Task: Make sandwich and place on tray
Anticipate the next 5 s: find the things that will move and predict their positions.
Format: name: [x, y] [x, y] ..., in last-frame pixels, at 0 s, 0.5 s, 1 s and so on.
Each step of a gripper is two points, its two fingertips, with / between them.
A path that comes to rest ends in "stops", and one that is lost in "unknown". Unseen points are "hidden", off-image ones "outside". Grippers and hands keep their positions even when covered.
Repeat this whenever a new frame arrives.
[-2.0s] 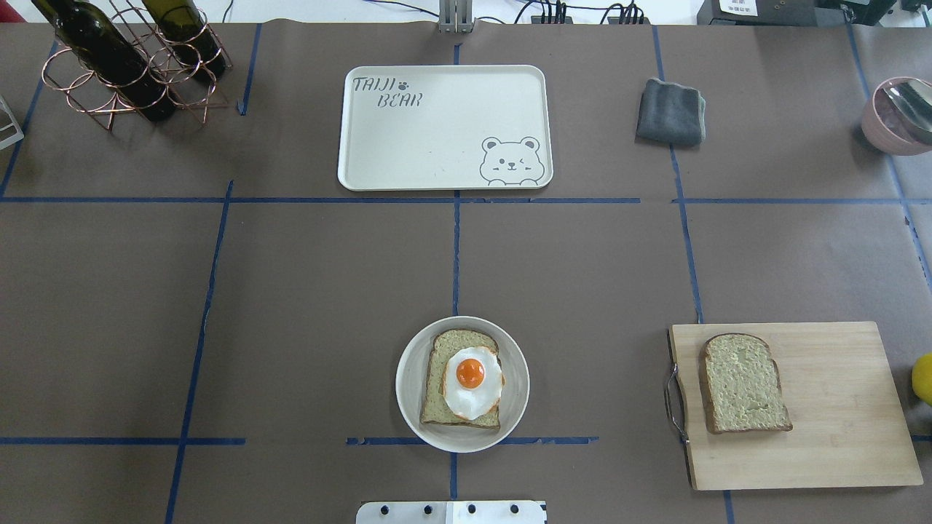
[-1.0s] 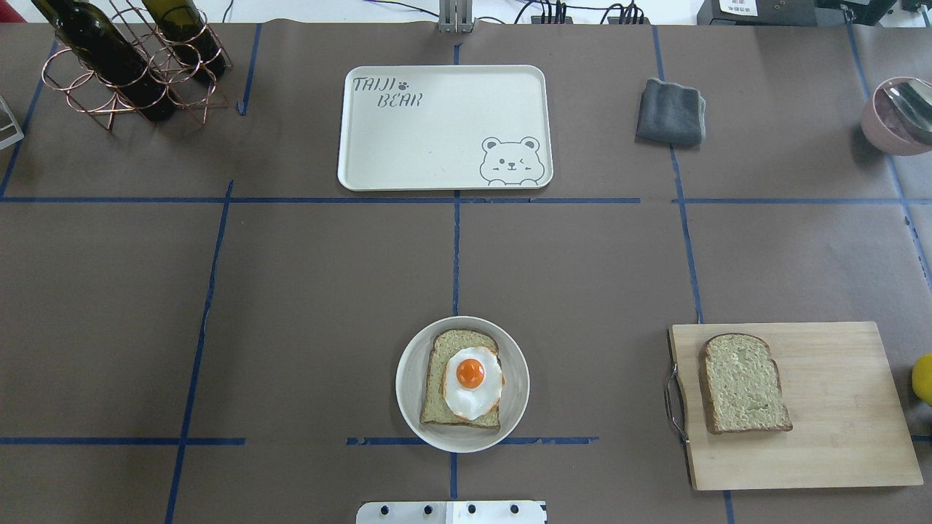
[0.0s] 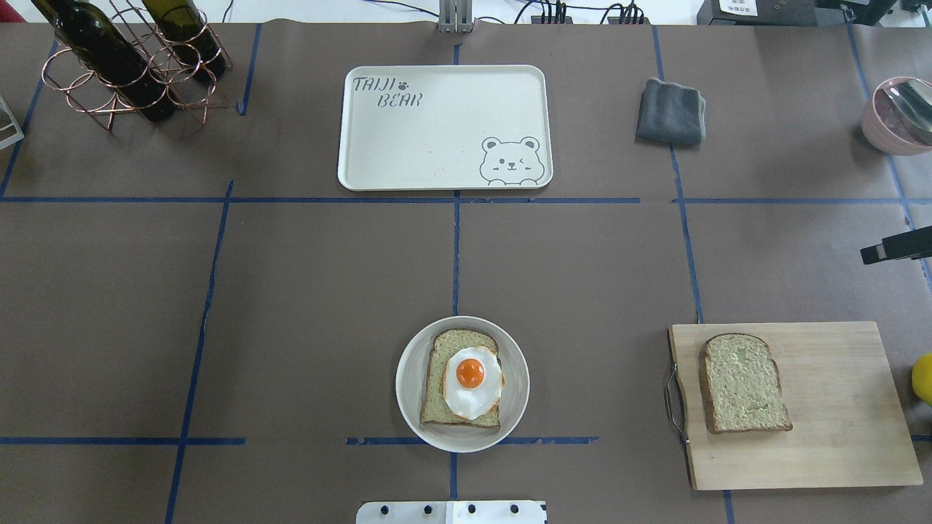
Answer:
plain bread slice: [744, 383] [744, 383] [744, 383] [744, 383] [744, 383] [745, 383] [738, 382] [696, 372] [647, 364] [561, 374] [474, 384]
robot's right gripper: [863, 257]/[907, 253] [770, 306]/[814, 307] [760, 352]/[796, 351] [758, 372]/[784, 370] [761, 379]/[784, 376] [764, 379]/[779, 377] [767, 377]/[770, 377] [746, 373]/[749, 373] [672, 349]/[675, 349] [561, 339]/[563, 339] [491, 376]/[494, 376]

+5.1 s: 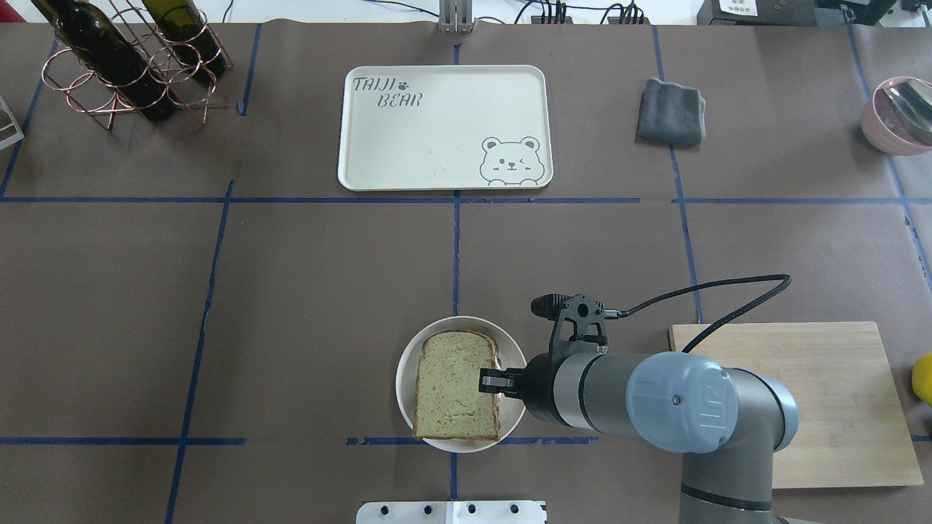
robot's left gripper: outside outside outside outside outside outside outside [10, 177]/[55, 189] [163, 249]/[216, 246] [294, 336]/[350, 327] [356, 366]/[399, 356]
robot's right gripper: [487, 380]/[490, 380] [489, 379]/[491, 379] [491, 371]/[499, 372] [487, 358]/[538, 364] [549, 292]/[609, 294] [692, 217]/[750, 206] [908, 208]/outside outside outside outside outside

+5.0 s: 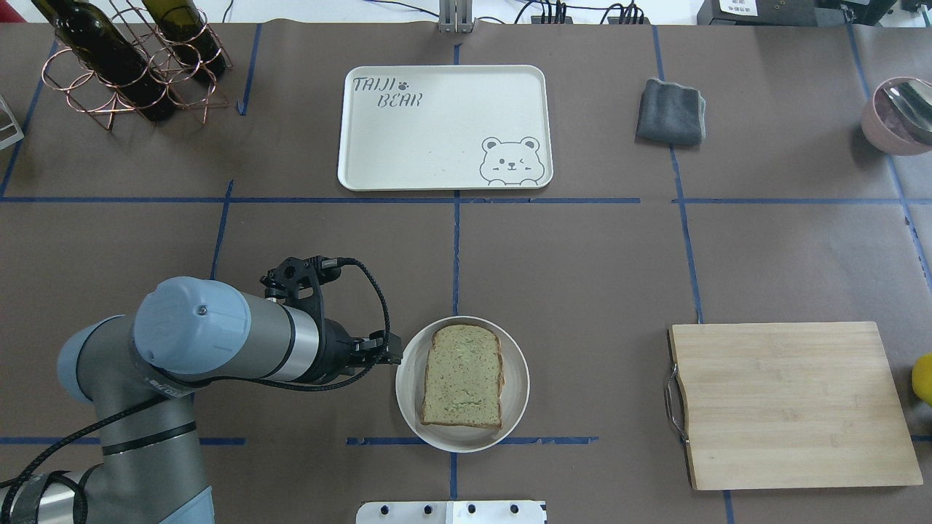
plain bread slice: [463, 377] [463, 377] [463, 377] [463, 377] [464, 375] [469, 367] [469, 314] [460, 233] [452, 151] [458, 109] [453, 107]
round white plate: [462, 384] [462, 384] [462, 384] [462, 384] [464, 383] [468, 374] [466, 321] [457, 242] [448, 159] [456, 118] [450, 116]
bread slice with egg topping: hidden hidden hidden hidden hidden hidden hidden [459, 237] [449, 156] [454, 115] [450, 114]
robot's left gripper: [355, 365]/[398, 356] [368, 380]/[409, 371] [380, 389]/[413, 382] [389, 389]/[415, 384] [405, 387]/[410, 386] [408, 380]/[410, 380] [405, 334]/[407, 334] [394, 256]/[396, 255] [389, 169]/[391, 169] [397, 129]/[400, 128] [389, 125]/[391, 124]

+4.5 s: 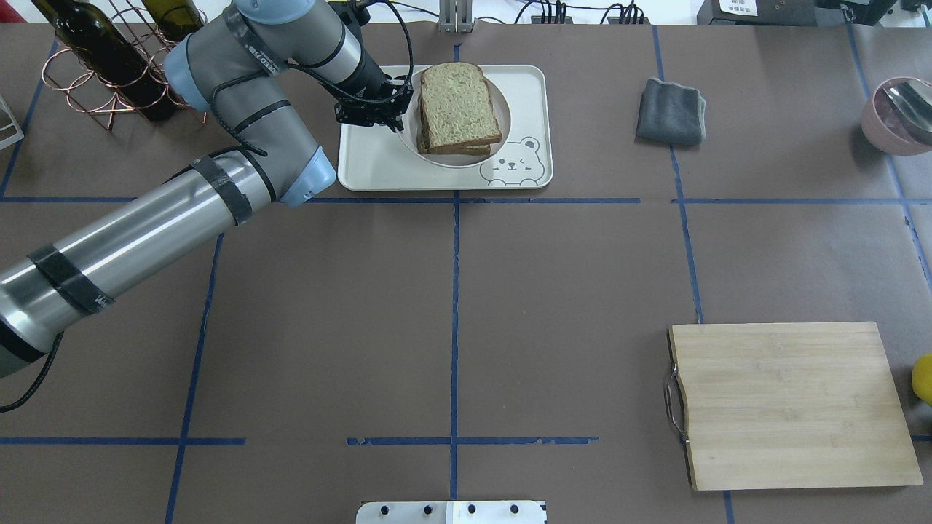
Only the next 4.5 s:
robot's left gripper: [397, 128]/[399, 127] [389, 125]/[391, 124] [384, 123]/[400, 117] [375, 114]/[420, 100] [343, 119]/[392, 109] [249, 135]/[303, 134] [68, 129]/[127, 146] outside outside outside

